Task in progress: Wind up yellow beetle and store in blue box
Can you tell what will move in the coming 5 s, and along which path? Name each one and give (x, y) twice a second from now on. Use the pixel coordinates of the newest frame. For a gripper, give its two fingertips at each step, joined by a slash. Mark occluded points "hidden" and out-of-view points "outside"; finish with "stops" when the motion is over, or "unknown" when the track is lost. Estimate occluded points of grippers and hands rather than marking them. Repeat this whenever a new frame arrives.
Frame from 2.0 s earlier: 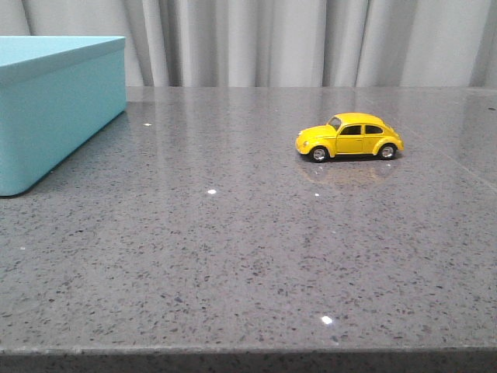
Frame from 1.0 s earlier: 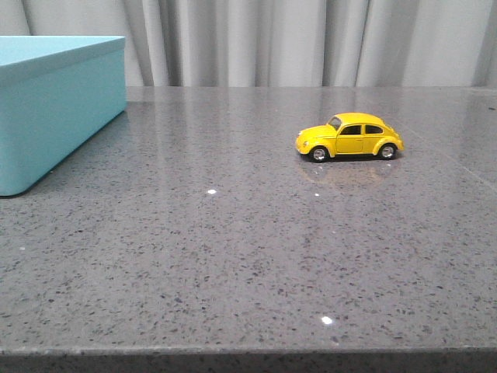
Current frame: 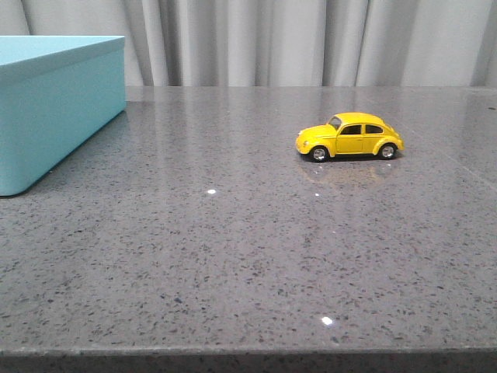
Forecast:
yellow toy beetle car: (349, 138) (349, 138) (349, 138) (349, 138) (349, 138) (349, 138) (348, 138) (351, 137) (407, 134) (457, 131) (392, 132)
robot's right gripper: outside outside outside outside (389, 44)/(443, 53) (311, 75)/(363, 83) (309, 113)/(359, 116) (310, 117)/(359, 119) (373, 114)/(423, 114) (421, 108)/(471, 105) (394, 8)/(450, 10)

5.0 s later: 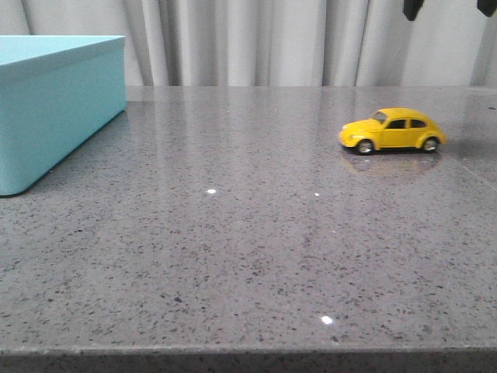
yellow toy beetle car: (392, 132) (353, 133) (313, 134) (273, 135) (273, 135) (273, 135) (273, 135) (273, 135) (280, 96) (234, 45) (101, 15)
robot's left gripper: outside outside outside outside outside (262, 53)/(282, 75) (271, 107)/(290, 131) (272, 112)/(290, 136) (276, 113)/(287, 127) outside outside
robot's right gripper: (394, 8)/(450, 10) outside outside outside outside outside stops

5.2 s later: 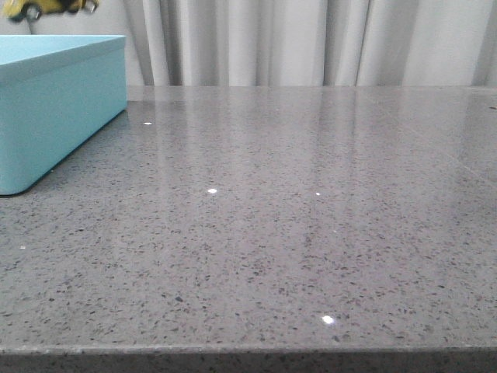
robot's left gripper: (42, 6)/(62, 7) (19, 100)/(39, 102) (17, 99)/(44, 103) outside outside outside outside outside outside outside outside

